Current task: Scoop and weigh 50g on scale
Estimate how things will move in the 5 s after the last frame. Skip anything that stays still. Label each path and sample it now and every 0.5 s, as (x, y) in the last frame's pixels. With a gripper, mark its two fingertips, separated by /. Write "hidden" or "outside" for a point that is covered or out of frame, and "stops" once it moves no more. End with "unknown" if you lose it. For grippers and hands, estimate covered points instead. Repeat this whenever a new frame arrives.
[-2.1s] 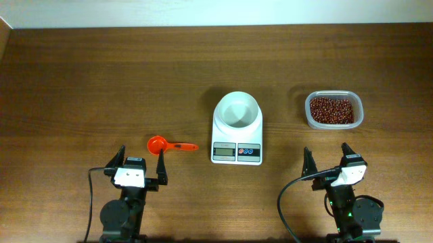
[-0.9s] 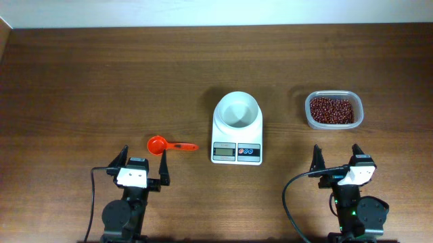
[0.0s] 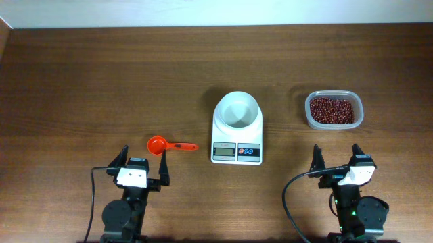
orange measuring scoop: (168, 146) (168, 146) (168, 146) (168, 146) (168, 146) (168, 146) (168, 146) (168, 146) (168, 146) (163, 143) (160, 131)
robot's left gripper: (128, 146)/(164, 150) (125, 146)/(162, 149) (131, 145)/(167, 151) (122, 109)/(162, 114) (138, 98)/(175, 109) (122, 118)/(158, 109) (130, 121)/(157, 108) (145, 151)/(156, 141) (152, 158)/(157, 149) (145, 146)/(145, 146) (142, 135)/(142, 135)

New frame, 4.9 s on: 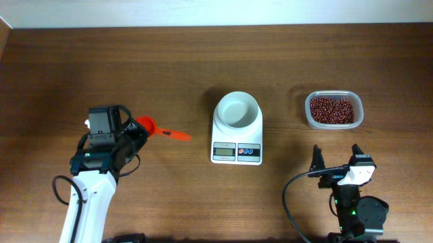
orange measuring scoop: (159, 130) (163, 133) (164, 133) (172, 135) (187, 143) (203, 153) (219, 164) (226, 169) (227, 170) (228, 171) (241, 164)
robot's left gripper: (141, 133)/(141, 133) (147, 137)/(147, 137) (148, 136)/(148, 136) (150, 136)/(150, 136) (181, 144)/(181, 144) (194, 162)/(194, 162) (205, 170)/(205, 170) (208, 171)/(208, 171) (209, 172)/(209, 172) (209, 174)/(209, 174) (204, 178)/(214, 170)
robot's right gripper: (317, 145)/(353, 145) (318, 145)/(354, 145) (292, 158)/(297, 159) (290, 157)/(294, 159) (261, 163)/(266, 165) (227, 163)/(237, 162) (227, 168)/(233, 168) (227, 173)/(231, 172) (227, 173)/(230, 173) (228, 174)/(230, 174) (230, 178)/(230, 178)

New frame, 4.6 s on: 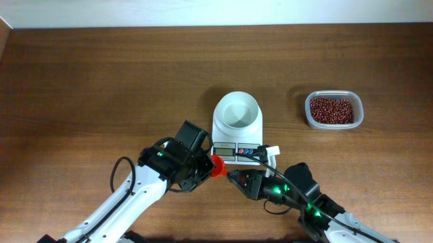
orange measuring scoop: (228, 171) (244, 163) (260, 154) (286, 136) stops
robot's left gripper: (209, 174)/(209, 174) (202, 179)/(215, 168) (196, 179)/(213, 165) (234, 157)/(234, 157) (242, 155)/(242, 155) (241, 150)/(241, 150) (241, 149)/(242, 149) (241, 149)/(241, 149) (244, 152)/(244, 152) (203, 147)/(228, 147) (220, 145)/(220, 145)
robot's right gripper: (228, 175)/(229, 175) (232, 180)/(232, 180) (250, 173)/(250, 173) (290, 142)/(290, 142) stops

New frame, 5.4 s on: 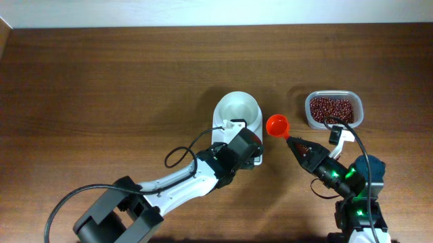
robot's left gripper: (242, 149)/(242, 149) (244, 148)/(244, 148) (242, 150)/(242, 150) (240, 149)/(240, 149) (242, 149)/(242, 149) (244, 151)/(244, 151) (195, 135)/(222, 135) (175, 139)/(210, 145) (170, 124)/(202, 142) (181, 128)/(203, 161) (183, 128)/(204, 161)

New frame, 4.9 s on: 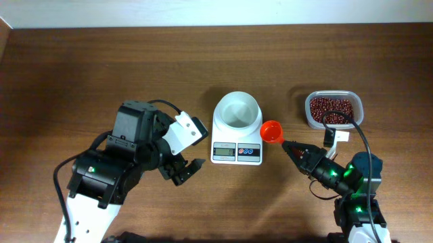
orange measuring scoop: (281, 140) (280, 142) (279, 149) (277, 148) (277, 148) (277, 148) (289, 138) (303, 130) (312, 131) (320, 134) (328, 137)
robot's right gripper: (285, 143)/(285, 143) (284, 144)/(285, 144) (282, 153)/(282, 153) (281, 151)/(281, 151) (281, 151)/(281, 151) (281, 152)/(281, 152) (288, 144)/(288, 144) (308, 135)/(308, 135) (323, 130)/(323, 130) (325, 142)/(325, 142) (327, 140)/(327, 140)

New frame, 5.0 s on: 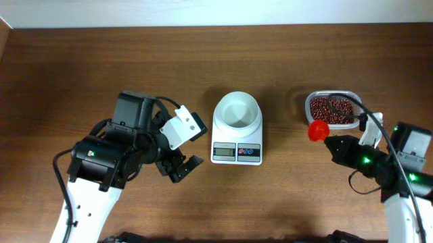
orange measuring scoop: (328, 137) (346, 123) (357, 112) (356, 109) (355, 113) (353, 116) (355, 115) (357, 114) (361, 112) (365, 111) (334, 104)
robot's right gripper: (327, 140)/(327, 140) (369, 114)/(369, 114) (350, 111)/(351, 111) (350, 113)/(350, 113) (336, 116)/(336, 116) (346, 118)/(346, 118) (355, 116)/(355, 116) (357, 114)/(357, 115) (373, 115)/(373, 115) (369, 113)/(369, 113) (328, 104)/(328, 104)

